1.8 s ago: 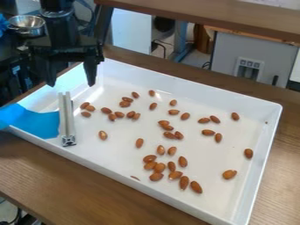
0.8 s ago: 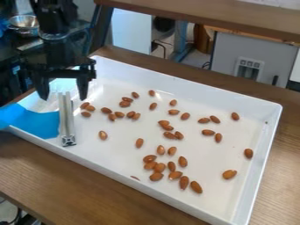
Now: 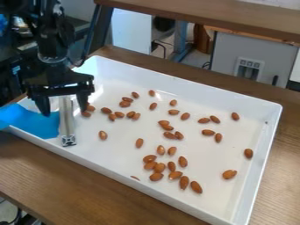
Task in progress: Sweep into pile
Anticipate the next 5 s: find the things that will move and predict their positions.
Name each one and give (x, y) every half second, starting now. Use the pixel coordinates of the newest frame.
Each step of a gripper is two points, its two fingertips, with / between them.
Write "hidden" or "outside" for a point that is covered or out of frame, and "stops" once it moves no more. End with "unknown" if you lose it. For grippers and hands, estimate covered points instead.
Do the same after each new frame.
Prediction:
aluminum extrusion bar: (67, 119) (72, 119) (97, 119) (121, 120) (157, 123) (208, 131) (223, 135) (184, 135) (145, 135) (109, 142) (105, 159)
brown almonds: (160, 136) (161, 136) (165, 137) (170, 137) (178, 138) (197, 139) (209, 140) (209, 140) (210, 141) (210, 141) (212, 146)
black robot gripper: (46, 116)/(83, 112) (63, 122)/(83, 121) (87, 122)/(107, 121) (111, 121)/(130, 120) (146, 124)/(165, 123) (196, 131)/(216, 127) (210, 136)/(231, 129) (172, 137)/(191, 130) (133, 139)/(151, 131) (97, 148)/(114, 138) (94, 165)/(111, 154)

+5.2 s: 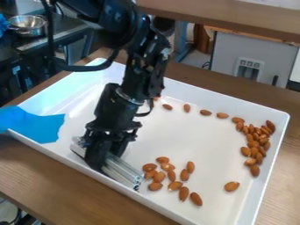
aluminum extrusion bar: (106, 163) (137, 160) (179, 149) (203, 138) (216, 127) (189, 137) (173, 174) (181, 176) (203, 165) (199, 133) (172, 96)
brown almonds: (213, 148) (216, 147) (225, 144) (229, 142) (232, 140) (232, 140) (232, 140) (232, 140) (235, 137) (236, 133) (236, 131)
black robot gripper: (95, 169)/(112, 159) (125, 165)/(141, 154) (168, 154)/(181, 144) (193, 144)/(205, 134) (206, 133)/(217, 124) (178, 144)/(192, 133) (160, 182)/(176, 169) (168, 184)/(184, 172) (191, 172)/(204, 160) (187, 140)/(201, 129) (160, 102)/(176, 93)

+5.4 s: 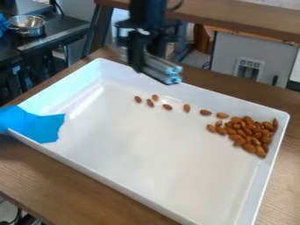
aluminum extrusion bar: (151, 66) (98, 80) (91, 89) (96, 94) (104, 100) (120, 106) (162, 120) (209, 137) (187, 117) (130, 104) (81, 111)
brown almonds: (235, 129) (235, 129) (235, 129) (235, 129) (235, 129) (236, 130) (241, 133) (248, 137) stops
black robot gripper: (138, 72)/(157, 65) (87, 79)/(106, 82) (85, 86)/(100, 94) (93, 90)/(107, 99) (100, 95)/(114, 104) (116, 101)/(130, 109) (157, 115)/(173, 124) (203, 132)/(221, 142) (181, 114)/(199, 121) (124, 101)/(142, 107) (75, 108)/(95, 113)

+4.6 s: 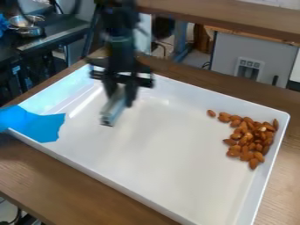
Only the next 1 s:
aluminum extrusion bar: (116, 104) (72, 113) (56, 126)
black robot gripper: (110, 101)/(129, 106) (66, 110)/(86, 115) (45, 125)/(68, 126)

